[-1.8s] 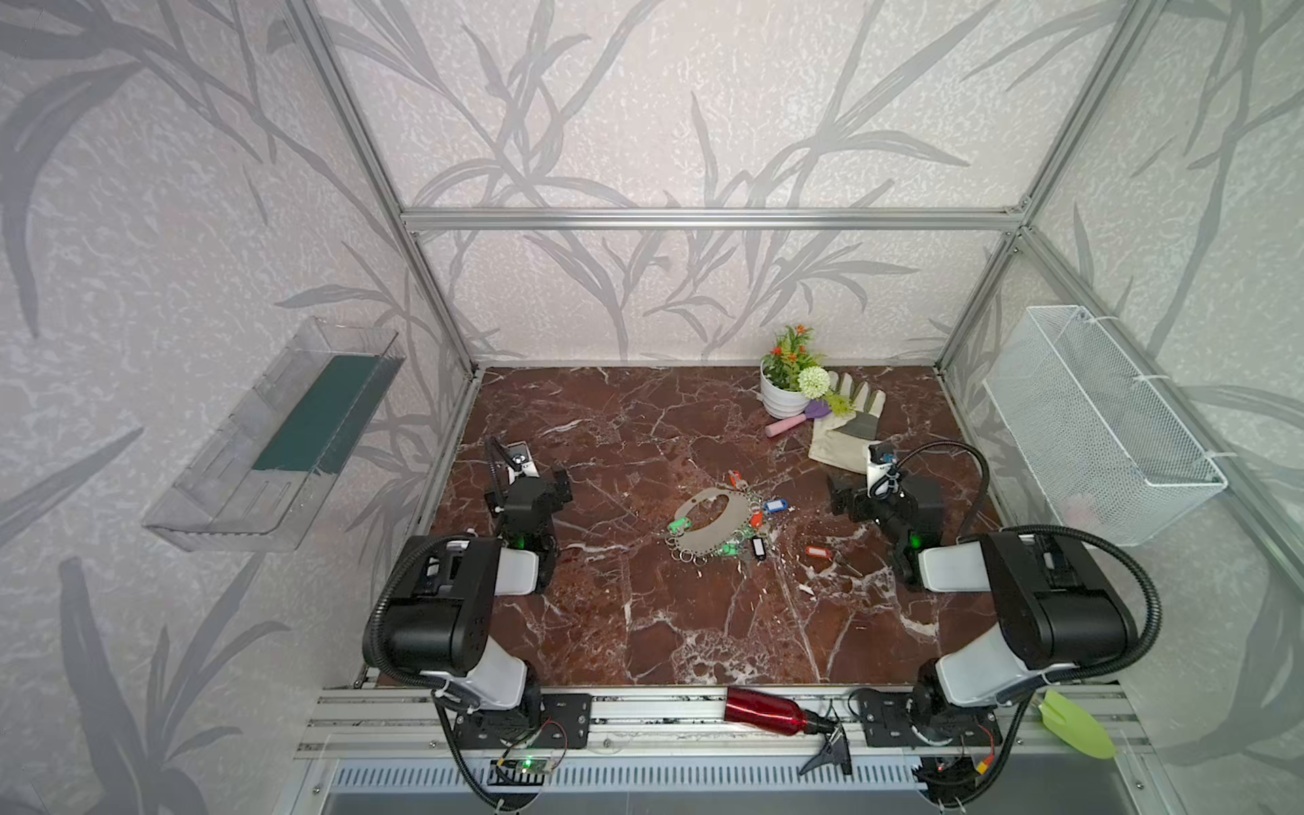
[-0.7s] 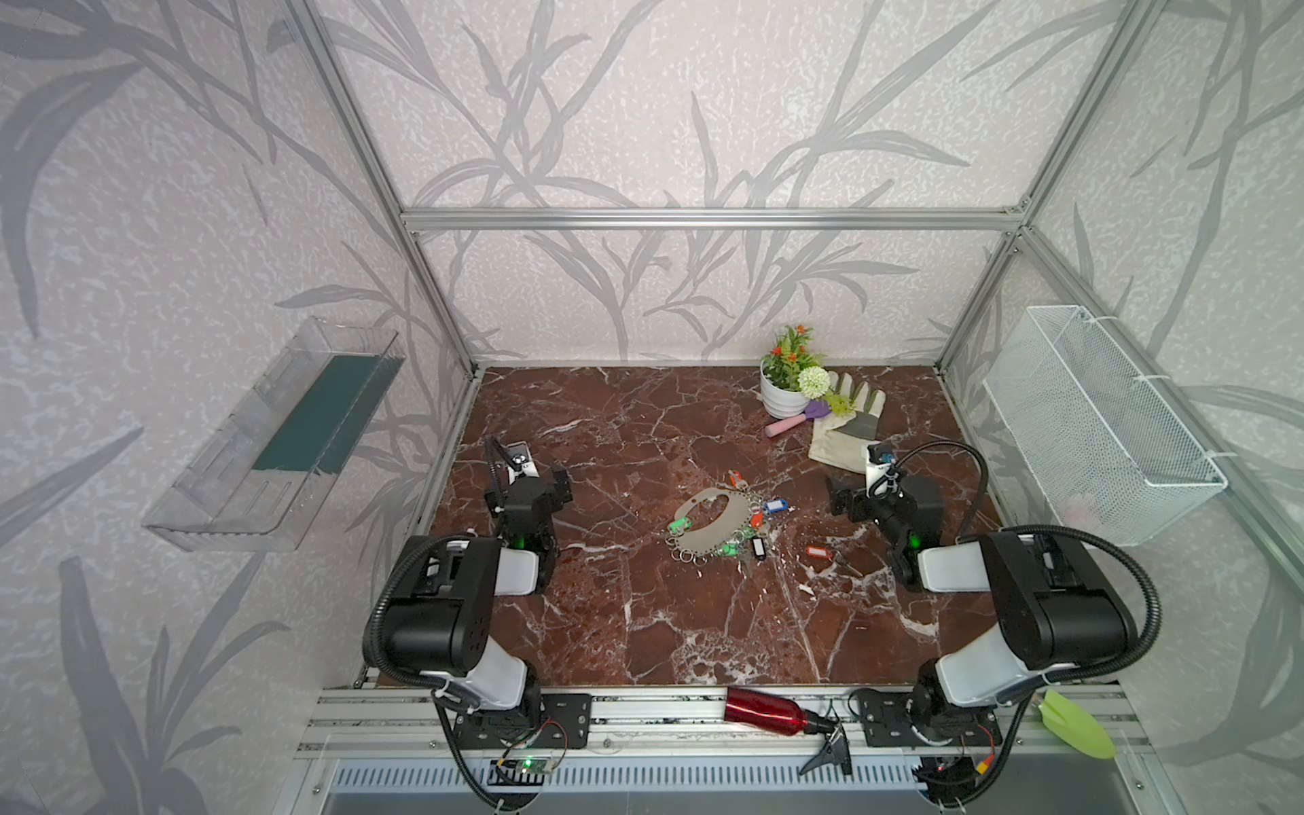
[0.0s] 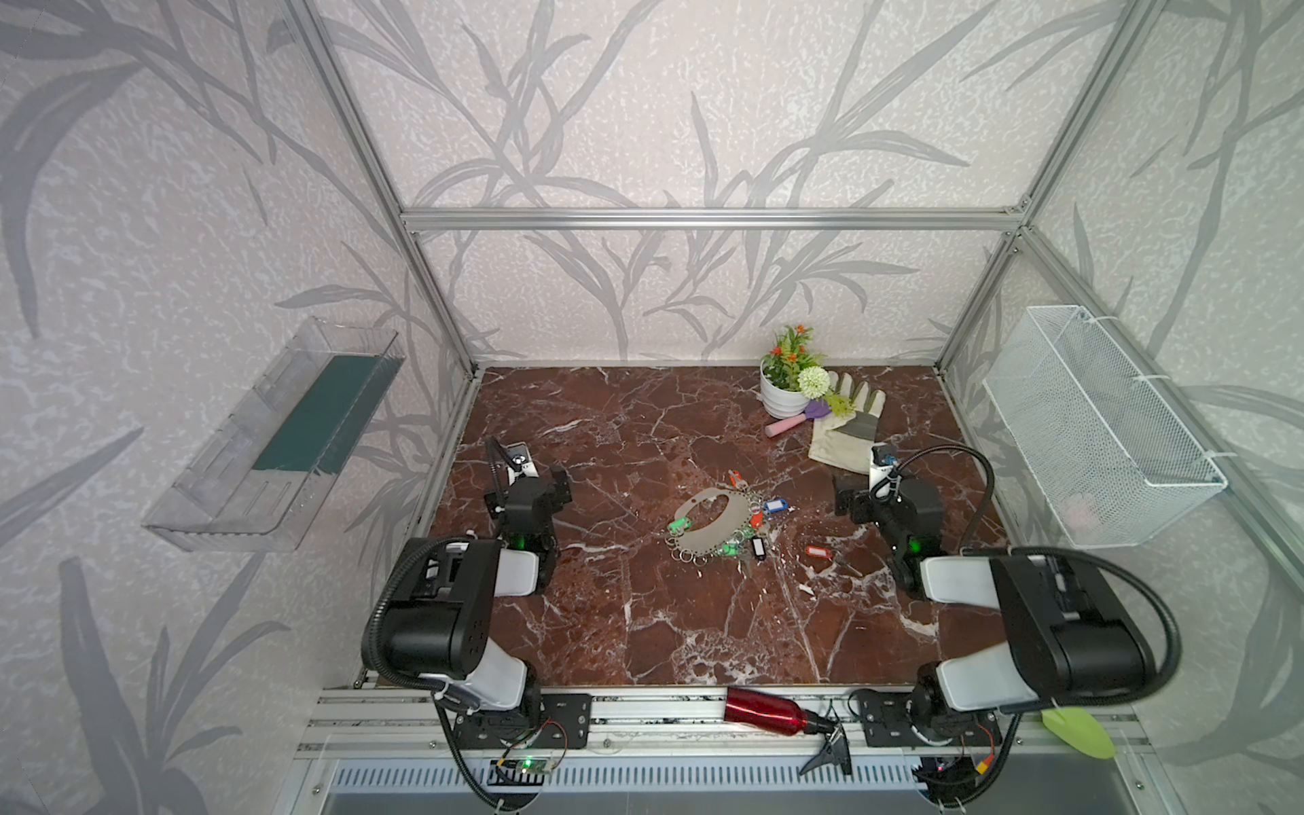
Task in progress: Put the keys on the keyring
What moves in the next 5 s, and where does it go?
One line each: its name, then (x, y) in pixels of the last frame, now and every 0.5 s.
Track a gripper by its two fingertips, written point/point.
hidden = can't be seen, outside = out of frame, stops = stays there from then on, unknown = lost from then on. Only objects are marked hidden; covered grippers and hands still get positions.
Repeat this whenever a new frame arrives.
left gripper: (491, 491)/(562, 475) (463, 485)/(540, 454) (581, 507)/(613, 493) (664, 529)/(665, 522) (683, 542)/(679, 533) (684, 543)/(680, 535) (687, 547)/(683, 537) (693, 553)/(689, 542) stops
right gripper: (837, 507)/(837, 481) (860, 465)/(864, 432) (837, 489)/(837, 460) (817, 511)/(813, 483) (806, 521)/(798, 493) (802, 520)/(794, 493) (801, 520)/(793, 493) (808, 527)/(799, 499) stops

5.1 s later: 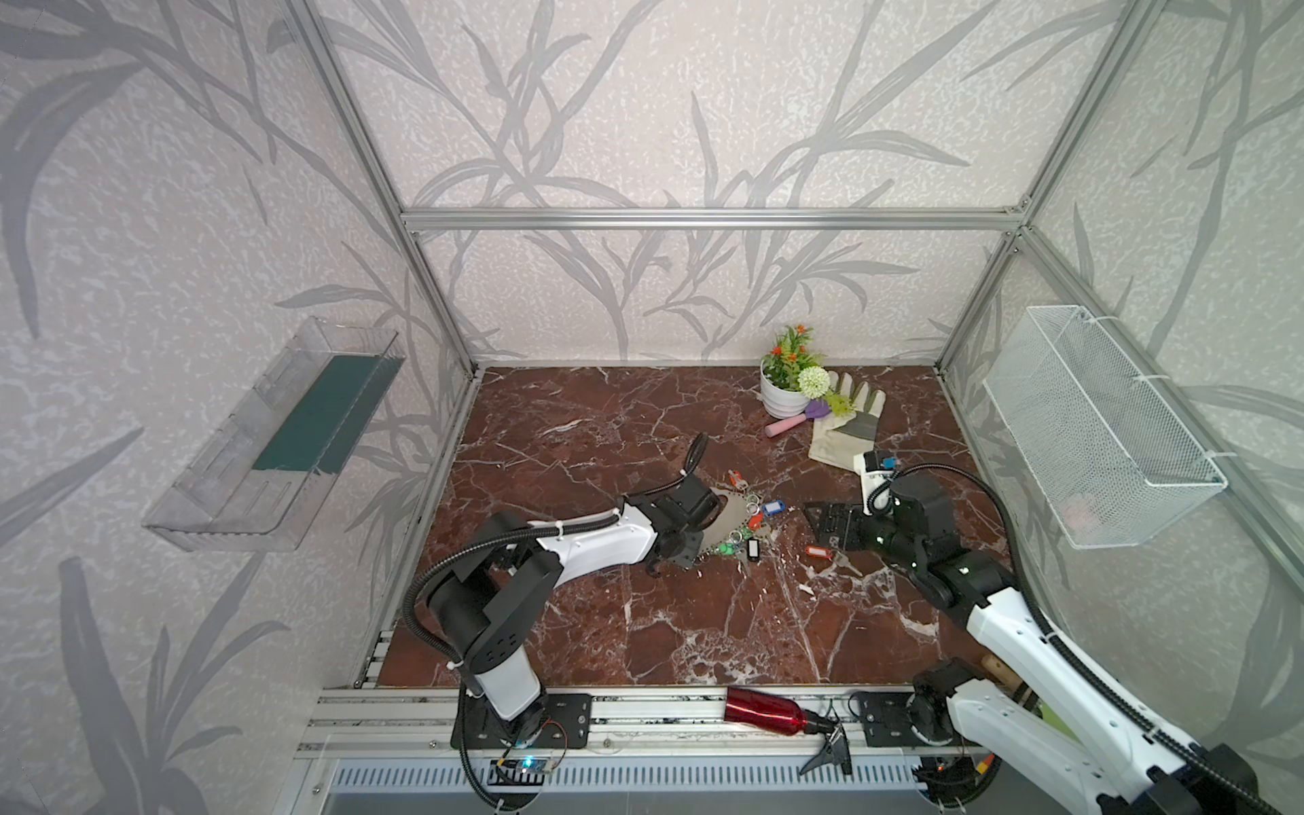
right gripper: (813, 534)/(803, 505) (810, 533)/(800, 504) (807, 532)/(797, 503) (807, 532)/(797, 503) (807, 534)/(797, 505) (805, 540)/(797, 511) (803, 548)/(795, 519) (806, 567)/(798, 538) stops

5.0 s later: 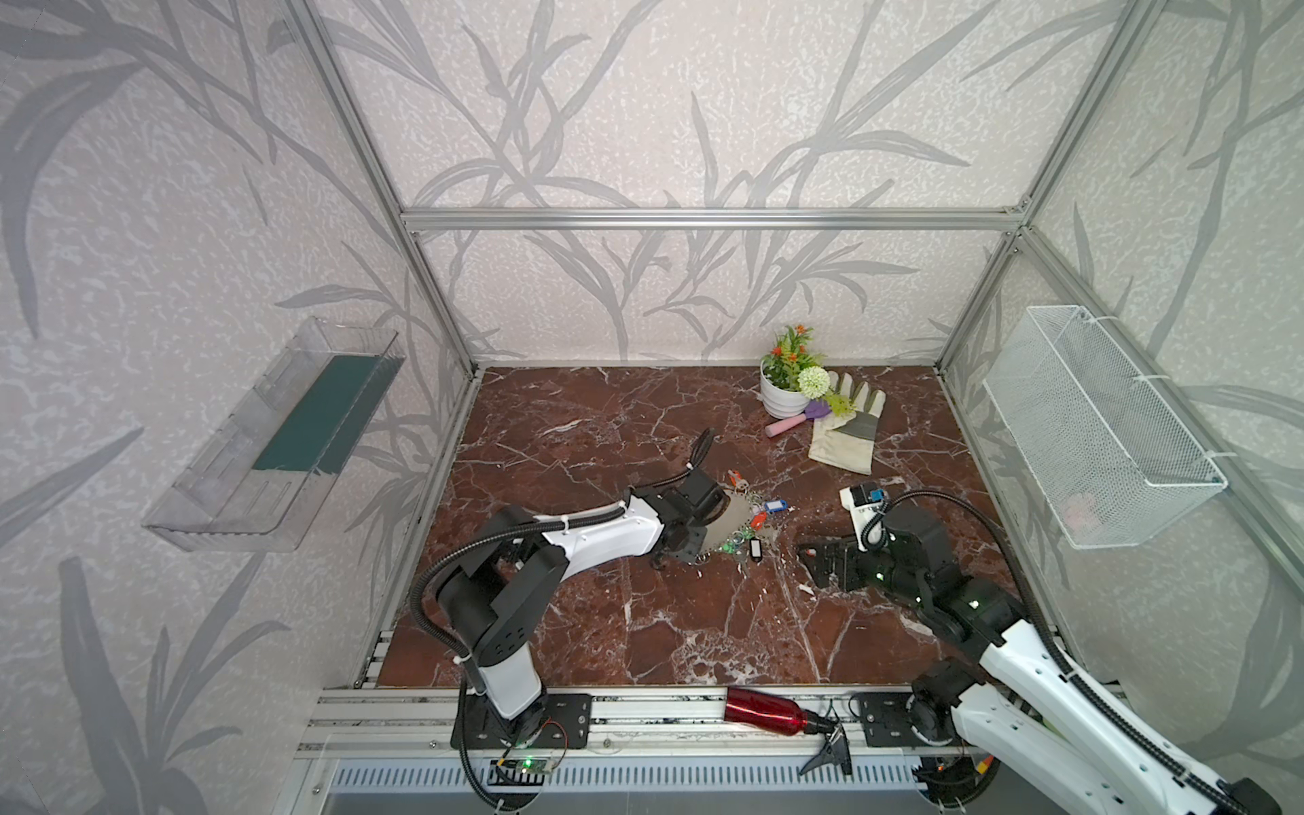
left gripper: (695, 554)/(691, 544) (689, 548)/(683, 536) (619, 524)/(621, 505) (612, 524)/(617, 505) (615, 527)/(621, 510) (615, 527)/(621, 513) (620, 526)/(624, 514) (621, 526)/(626, 515) (621, 525)/(625, 514) (619, 519)/(623, 507) (617, 513)/(621, 499)
right gripper: (805, 573)/(797, 544) (797, 573)/(786, 548) (719, 576)/(707, 558) (689, 571)/(677, 556) (679, 566)/(667, 552) (675, 562)/(663, 547) (677, 560)/(665, 546) (677, 558)/(669, 548) (677, 555)/(673, 549) stops

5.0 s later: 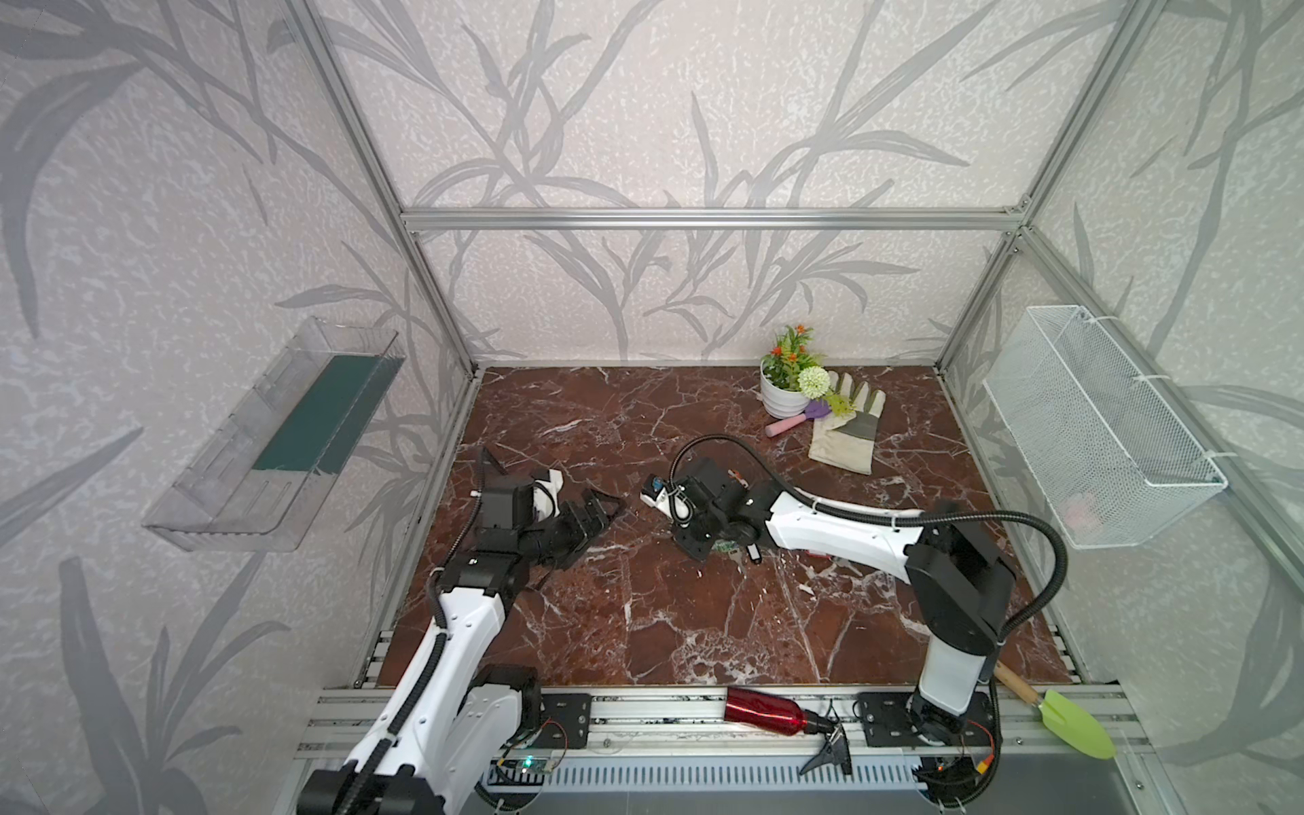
left gripper: (617, 511)/(623, 499) (609, 487)/(619, 469) (640, 454)/(650, 436) (688, 445)/(697, 432) (705, 467)/(706, 455) (716, 478)/(718, 469) (716, 472)/(719, 463) (715, 463)/(719, 453) stops
right gripper: (683, 546)/(678, 540) (691, 495)/(689, 489) (704, 478)/(704, 472) (718, 471)/(718, 465) (721, 462)/(721, 456) stops

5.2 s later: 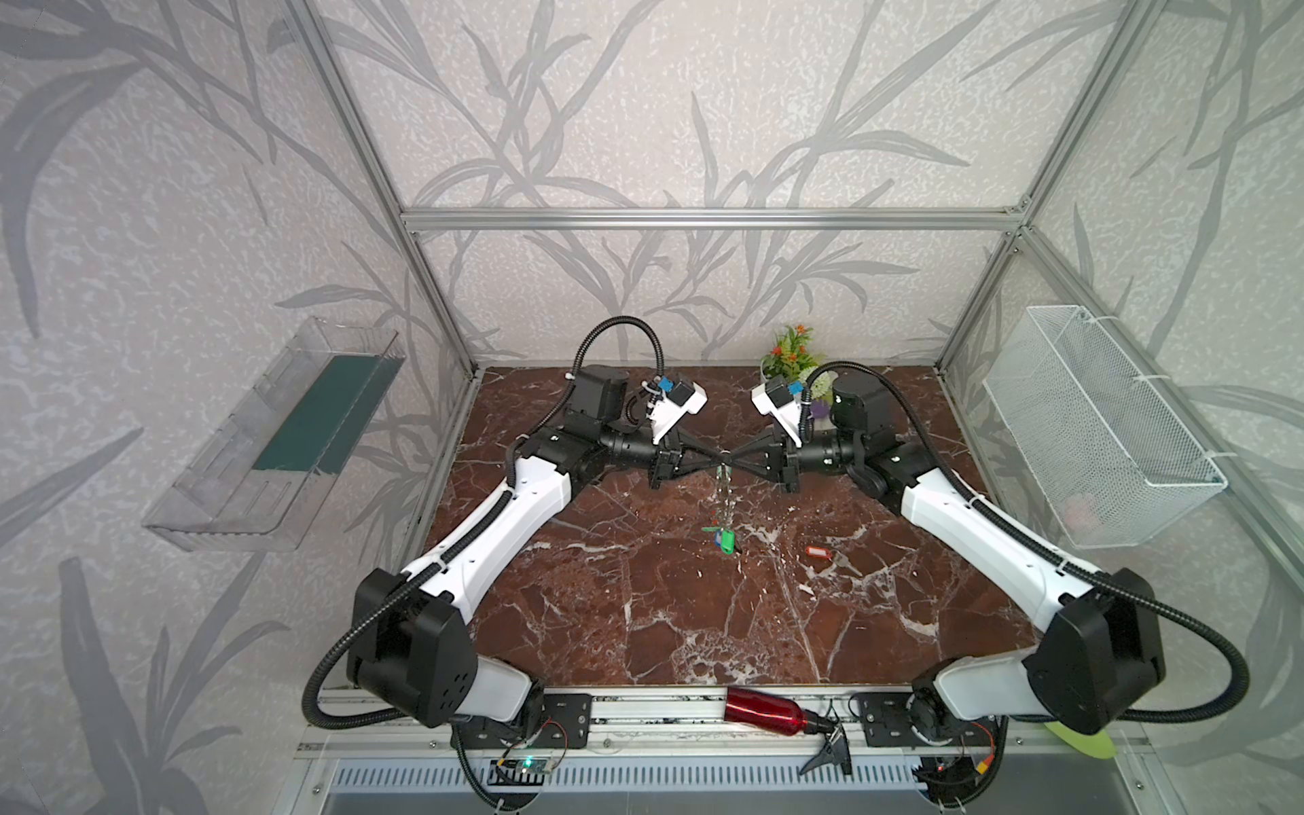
metal keyring plate with tagged keys: (725, 503) (717, 515) (718, 520) (725, 518) (749, 495) (765, 490) (767, 482) (772, 481) (777, 476) (777, 475) (761, 483)
left gripper: (721, 460)/(723, 456) (723, 475)/(725, 471) (726, 480)/(726, 476) (731, 480)/(731, 475) (752, 455)/(752, 449) (768, 440)/(768, 434) (771, 434)/(771, 428) (773, 433)/(772, 427) (774, 431)/(772, 425) (765, 432)/(764, 423) (730, 442)/(734, 424)
right gripper: (725, 460)/(725, 454) (750, 463)/(754, 442) (751, 464)/(754, 444) (756, 460)/(758, 441) (773, 440)/(773, 422) (777, 437)/(775, 422) (778, 431)/(777, 418) (778, 429)/(776, 418) (777, 427)/(775, 418) (773, 426)/(772, 418) (760, 429)/(760, 423)

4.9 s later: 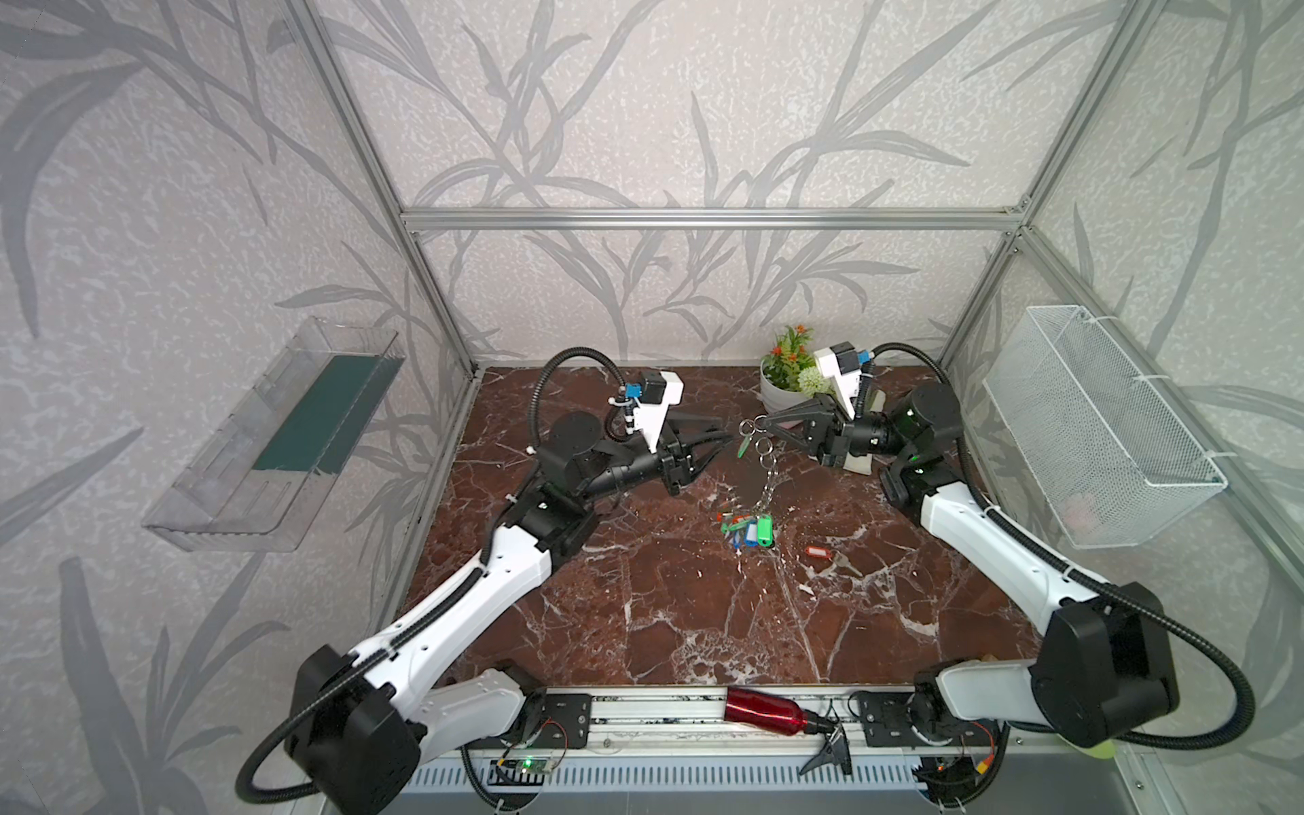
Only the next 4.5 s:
left gripper: (727, 440)/(733, 422) (740, 448)/(738, 434) (745, 446)/(747, 436) (747, 446)/(748, 437) (748, 446)/(749, 439) (750, 447)/(750, 441) (750, 449)/(750, 443) stops

